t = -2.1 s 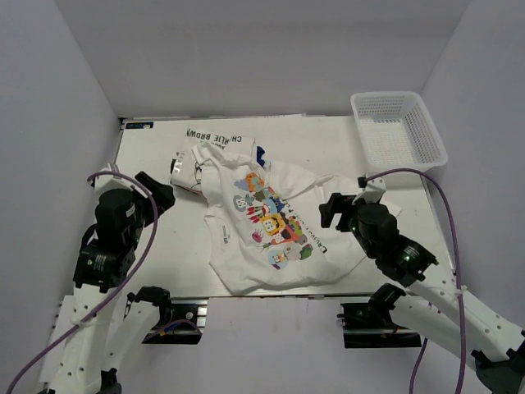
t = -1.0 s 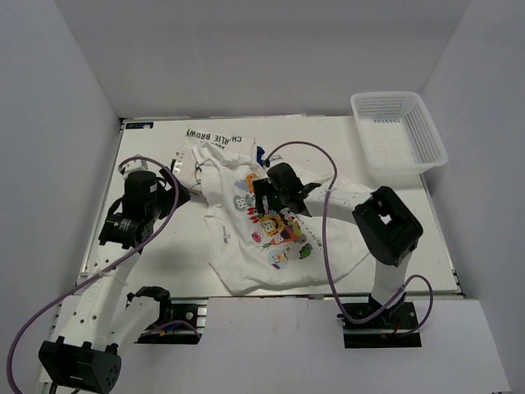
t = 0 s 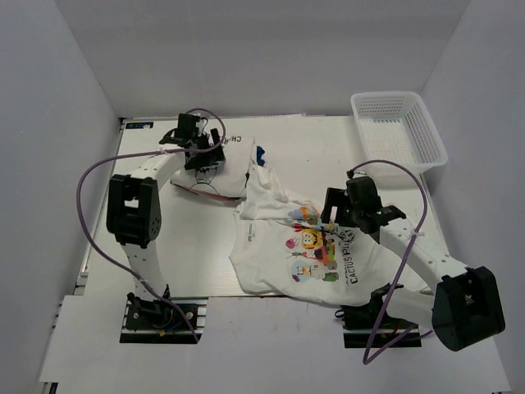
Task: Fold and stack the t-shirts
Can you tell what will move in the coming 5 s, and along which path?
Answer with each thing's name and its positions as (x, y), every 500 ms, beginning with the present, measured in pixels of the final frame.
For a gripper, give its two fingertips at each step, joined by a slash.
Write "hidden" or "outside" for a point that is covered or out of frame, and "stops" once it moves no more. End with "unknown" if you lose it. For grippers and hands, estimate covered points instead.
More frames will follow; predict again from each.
white SpongeBob t-shirt: (316, 245) (316, 245) (316, 245) (316, 245) (316, 245) (316, 244) (312, 238) (295, 204) (288, 172) (267, 231) (269, 240)
stack of folded shirts with Charlie Brown print: (217, 165) (200, 159) (167, 151) (141, 144) stops
robot's left gripper: (201, 165)/(223, 159) (174, 156)/(196, 148) (123, 150)/(142, 137) (139, 142)/(161, 131) (229, 168)/(251, 166) (251, 174)/(270, 178) (256, 179)/(256, 179) (218, 121)/(218, 121) (96, 111)/(96, 111) (66, 84)/(66, 84) (200, 127)/(209, 126)
robot's right gripper: (322, 216)/(347, 219) (316, 207)/(340, 209) (316, 200)/(340, 202) (323, 191)/(348, 194) (338, 195)/(363, 201) (337, 203)/(361, 210) (349, 202)/(349, 202) (387, 155)/(387, 155) (510, 125)/(510, 125) (482, 107)/(482, 107) (339, 165)/(347, 166)

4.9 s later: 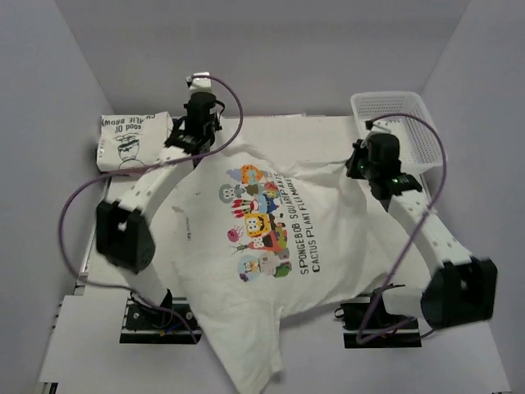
white SpongeBob t-shirt: (269, 242) (271, 220) (271, 218) (271, 218) (271, 215) (271, 215) (272, 213) (268, 202) stops
robot's left gripper: (204, 115)/(204, 115) (200, 136)/(224, 133) (196, 197)/(220, 190) (190, 214)/(214, 206) (187, 214)/(211, 207) (189, 201)/(212, 192) (204, 168)/(225, 160) (219, 134)/(239, 128) (204, 147)/(227, 141) (185, 241)/(208, 228) (191, 295)/(214, 277)
robot's right gripper: (348, 162)/(348, 162) (319, 160)/(342, 163) (312, 162)/(331, 162) (325, 149)/(325, 149) (321, 120)/(341, 127) (307, 157)/(328, 159) (317, 169)/(339, 174) (322, 173)/(343, 179) (328, 157)/(351, 163) (338, 199)/(361, 208) (338, 198)/(361, 208)

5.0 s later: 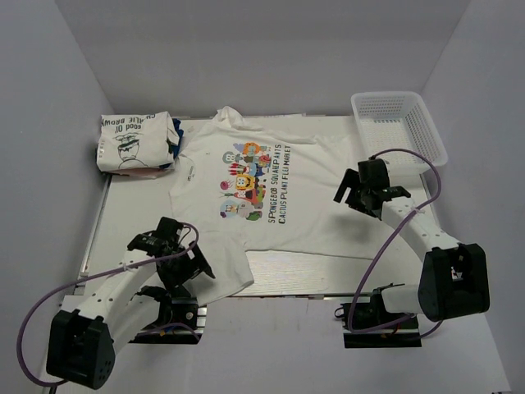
white SpongeBob t-shirt: (267, 199) (267, 199) (268, 197) (269, 194) (269, 189) (269, 177) (269, 170) (269, 169) (269, 171) (269, 210) (269, 213)
robot's left gripper: (191, 295)/(214, 277) (203, 295)/(211, 289) (214, 275)/(214, 275) (221, 261)/(221, 261) (230, 217)/(230, 217) (228, 163)/(228, 163) (209, 134)/(229, 128) (205, 164)/(226, 156) (204, 189)/(224, 181) (192, 241)/(212, 228) (194, 182)/(215, 169)
robot's right gripper: (338, 198)/(361, 208) (342, 200)/(365, 211) (353, 221)/(377, 232) (355, 247)/(373, 257) (364, 241)/(364, 241) (363, 201)/(363, 201) (356, 174)/(374, 181) (340, 191)/(364, 197) (331, 196)/(355, 201) (337, 237)/(362, 244) (338, 202)/(363, 210)

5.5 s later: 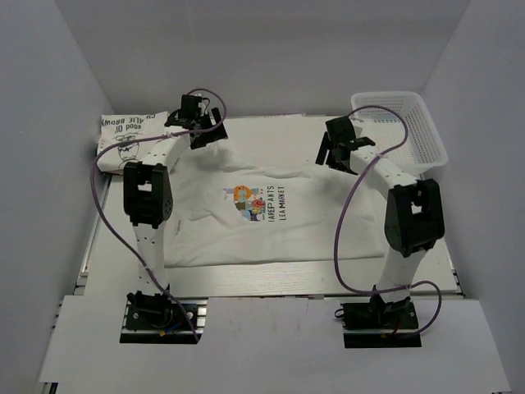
white SpongeBob t-shirt: (269, 213) (269, 213) (269, 214) (269, 215) (270, 217) (274, 225) (273, 230) (273, 230) (273, 230) (271, 229) (268, 228)
robot's left gripper: (206, 144)/(226, 137) (217, 146)/(221, 145) (215, 152)/(215, 152) (214, 156)/(214, 156) (209, 156)/(209, 156) (198, 201)/(198, 201) (191, 256)/(211, 240) (197, 221)/(217, 207) (204, 219)/(223, 207) (202, 217)/(221, 204) (198, 215)/(217, 201)
robot's right gripper: (325, 163)/(349, 170) (321, 155)/(344, 160) (322, 164)/(343, 170) (335, 169)/(335, 169) (344, 165)/(344, 165) (345, 179)/(345, 179) (346, 197)/(347, 197) (350, 205)/(369, 212) (339, 188)/(350, 190) (350, 189)/(350, 189) (357, 192)/(365, 194)

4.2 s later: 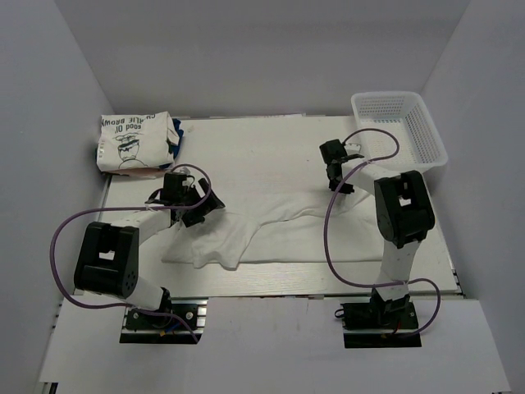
white SpongeBob t-shirt: (273, 230) (270, 229) (266, 228) (261, 225) (257, 224) (254, 222) (254, 222) (278, 206) (285, 205) (279, 202) (276, 201)
robot's left gripper: (204, 218)/(223, 205) (200, 217)/(219, 203) (194, 212)/(213, 198) (191, 210)/(211, 196) (191, 207)/(211, 194) (191, 205)/(212, 192) (194, 228)/(215, 216) (223, 162)/(242, 152) (286, 136)/(297, 129) (265, 133)/(278, 120) (247, 122)/(263, 110)
robot's right gripper: (344, 191)/(347, 192) (353, 188)/(353, 188) (356, 195)/(374, 201) (346, 194)/(361, 200) (361, 201)/(361, 201) (357, 215)/(381, 225) (324, 207)/(345, 214) (308, 231)/(329, 235) (272, 282)/(287, 271) (277, 279)/(294, 266) (283, 263)/(304, 253)

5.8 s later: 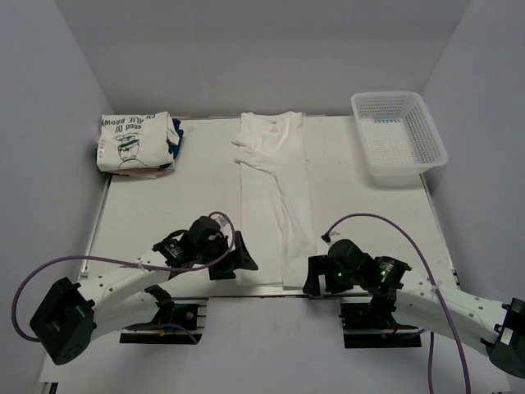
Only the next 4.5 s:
white SpongeBob t-shirt: (275, 199) (275, 199) (275, 199) (274, 189) (273, 172) (273, 165) (273, 164) (273, 164) (273, 164) (270, 177)
robot's left gripper: (236, 276)/(257, 268) (245, 290)/(256, 287) (251, 280)/(251, 280) (258, 242)/(258, 242) (250, 189)/(250, 189) (248, 169)/(248, 169) (240, 162)/(262, 157) (231, 200)/(253, 195) (246, 206)/(249, 205) (251, 219)/(251, 219)
robot's right gripper: (303, 290)/(325, 286) (306, 287)/(317, 286) (314, 279)/(314, 279) (305, 244)/(305, 244) (301, 190)/(301, 190) (299, 168)/(299, 168) (286, 162)/(308, 165) (303, 199)/(326, 202) (302, 202)/(316, 205) (312, 215)/(312, 215)

